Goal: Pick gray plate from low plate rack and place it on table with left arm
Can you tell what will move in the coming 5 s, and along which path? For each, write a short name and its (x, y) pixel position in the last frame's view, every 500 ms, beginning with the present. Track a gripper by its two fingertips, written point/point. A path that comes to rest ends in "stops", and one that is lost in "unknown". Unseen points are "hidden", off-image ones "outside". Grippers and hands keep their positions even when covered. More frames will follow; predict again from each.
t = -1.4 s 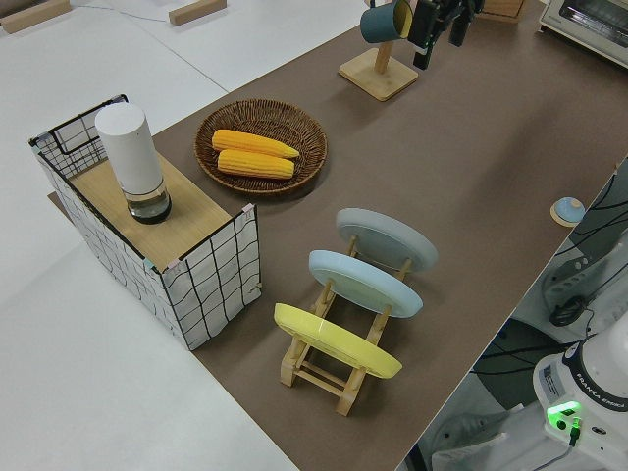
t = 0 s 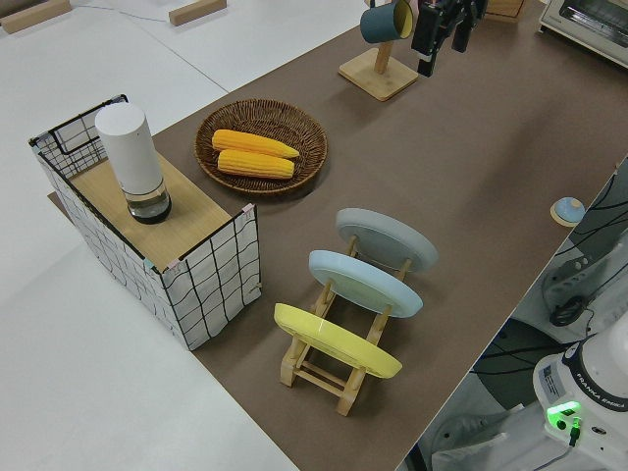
gray plate: (387, 241) (387, 241) (387, 241) (387, 241) (387, 241) (387, 241) (387, 241) (387, 239) (390, 228) (393, 217) (400, 201)
robot's left gripper: (456, 52)/(425, 75) (467, 63)/(437, 85) (480, 82)/(451, 106) (449, 113)/(423, 138) (418, 146)/(395, 171) (406, 184)/(386, 211) (401, 206)/(382, 233) (395, 224)/(385, 237) (389, 230)/(386, 235) (388, 226)/(386, 230) (399, 189)/(397, 193)

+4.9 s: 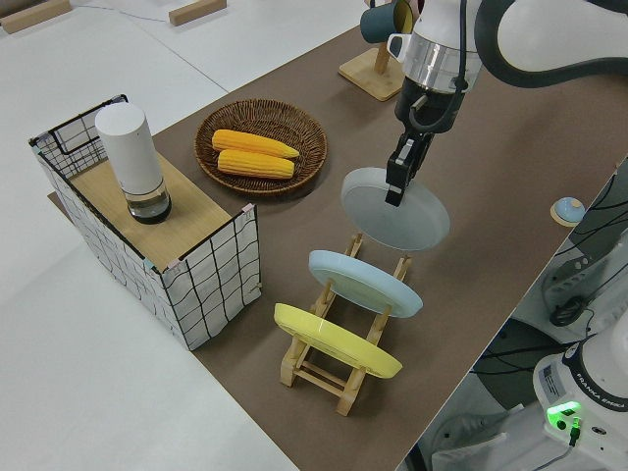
gray plate: (395, 209) (412, 180) (424, 164) (435, 156) (446, 147) (445, 155) (441, 173) (438, 184) stops
robot's left gripper: (396, 200)/(393, 204) (409, 171)/(406, 175) (427, 147)/(424, 152) (439, 131)/(435, 136) (430, 153)/(426, 158) (430, 170)/(426, 175) (430, 174)/(425, 181) (434, 168)/(420, 186) (431, 164)/(411, 187) (423, 132)/(399, 161) (427, 91)/(399, 117)

